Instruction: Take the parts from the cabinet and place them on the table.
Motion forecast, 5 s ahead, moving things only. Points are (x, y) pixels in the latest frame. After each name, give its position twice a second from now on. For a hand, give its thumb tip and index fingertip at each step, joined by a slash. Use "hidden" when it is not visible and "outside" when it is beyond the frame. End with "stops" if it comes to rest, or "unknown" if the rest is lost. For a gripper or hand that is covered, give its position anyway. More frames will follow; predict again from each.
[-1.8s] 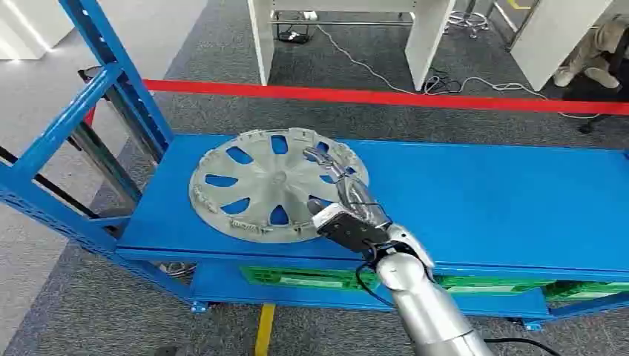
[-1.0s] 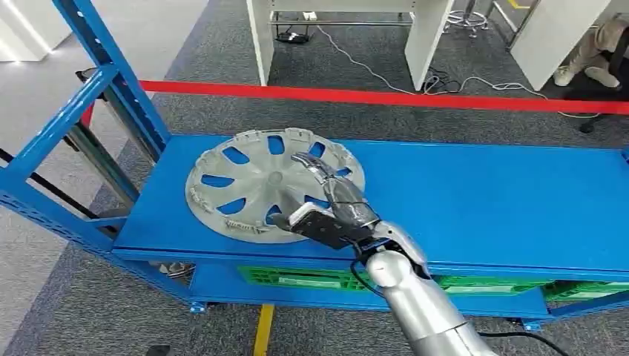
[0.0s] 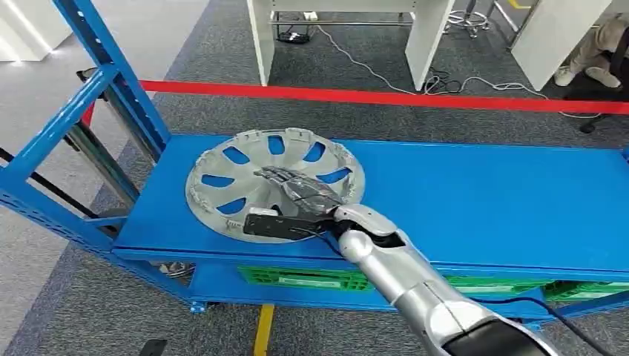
grey plastic wheel cover: (275, 185) (275, 185) (275, 185) (275, 185) (275, 185) (275, 185) (275, 185) (275, 185) (276, 183) (263, 177) (250, 170)
five-fingered robot hand: (265, 224)/(255, 173) (263, 224)/(250, 164) (260, 224)/(246, 157) (255, 237)/(230, 180) (256, 243)/(233, 188) (257, 249)/(236, 195) (259, 251)/(242, 198) (264, 245)/(254, 193) (263, 225)/(269, 209) (263, 221)/(264, 205) (264, 214)/(262, 199)

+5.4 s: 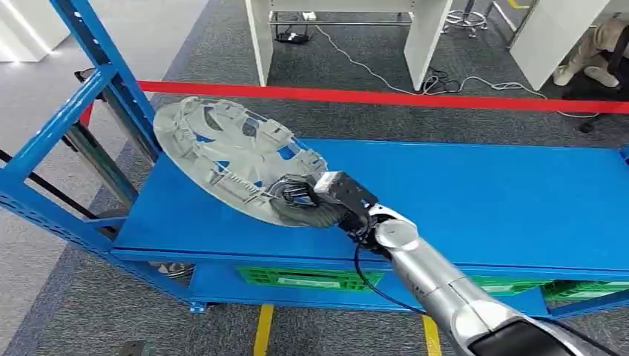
grey plastic wheel cover: (242, 161) (261, 163) (268, 168) (270, 174) (258, 189) (261, 201) (278, 209) (282, 215) (286, 221) (281, 224) (277, 226)
five-fingered robot hand: (272, 202)/(269, 190) (297, 207)/(294, 196) (309, 210)/(306, 200) (318, 214)/(317, 205) (321, 223)/(321, 215) (338, 234)/(338, 225) (372, 243)/(369, 235) (376, 249)/(372, 240) (380, 255)/(376, 246) (371, 254)/(367, 245) (363, 253)/(360, 245)

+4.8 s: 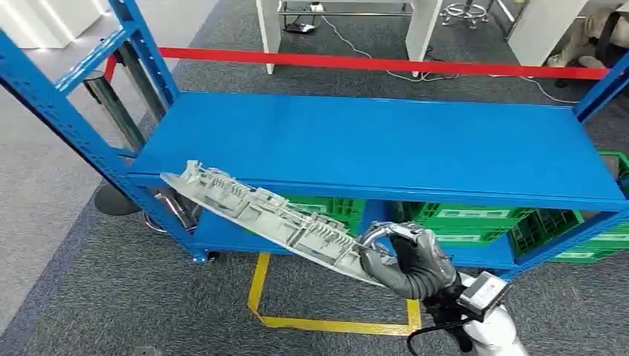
grey plastic wheel cover: (277, 225) (277, 227) (281, 241) (280, 247) (277, 225) (277, 218) (279, 217) (281, 216) (286, 214) (293, 215) (295, 216)
five-fingered robot hand: (364, 253)/(361, 244) (362, 254)/(359, 246) (361, 267)/(359, 261) (360, 272)/(357, 265) (342, 255)/(341, 247) (334, 247)/(335, 239) (336, 244)/(336, 237) (342, 243)/(341, 235) (349, 244)/(348, 237) (354, 247)/(354, 240) (358, 250)/(358, 242)

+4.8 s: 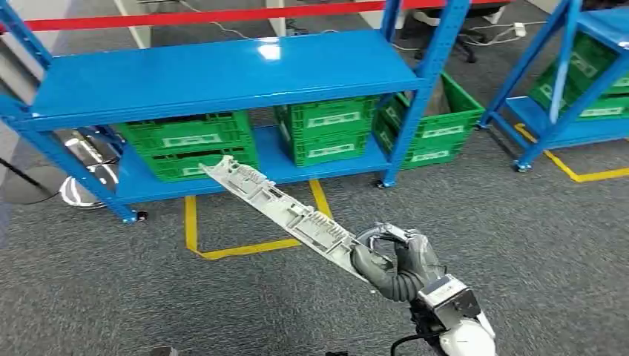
grey plastic wheel cover: (293, 216) (297, 216) (298, 216) (302, 214) (305, 212) (307, 213) (308, 214) (310, 217) (310, 217) (313, 218) (317, 216)
five-fingered robot hand: (357, 250)/(357, 242) (360, 250)/(360, 243) (363, 252)/(363, 244) (366, 249)/(366, 241) (368, 246)/(368, 238) (370, 246)/(370, 239) (370, 249)/(370, 242) (372, 252)/(372, 244) (372, 252)/(372, 244) (374, 254)/(374, 245) (382, 254)/(383, 245)

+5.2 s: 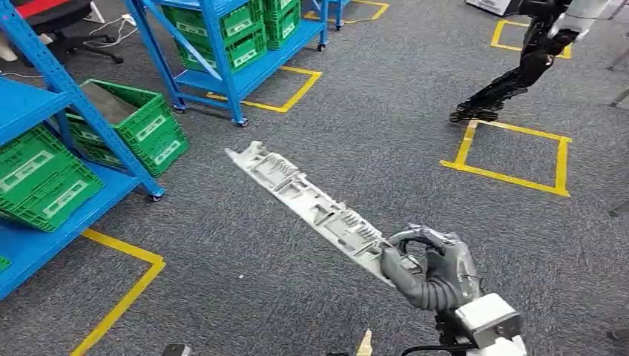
grey plastic wheel cover: (319, 214) (337, 194) (327, 187) (319, 192) (312, 196) (313, 200) (314, 204) (316, 207) (316, 208) (316, 210) (313, 212)
five-fingered robot hand: (387, 252)/(388, 243) (407, 241)/(410, 232) (410, 238)/(410, 229) (398, 241)/(398, 231) (388, 243)/(389, 234) (387, 246)/(388, 237) (387, 249)/(387, 240) (386, 252)/(386, 242) (386, 252)/(387, 243) stops

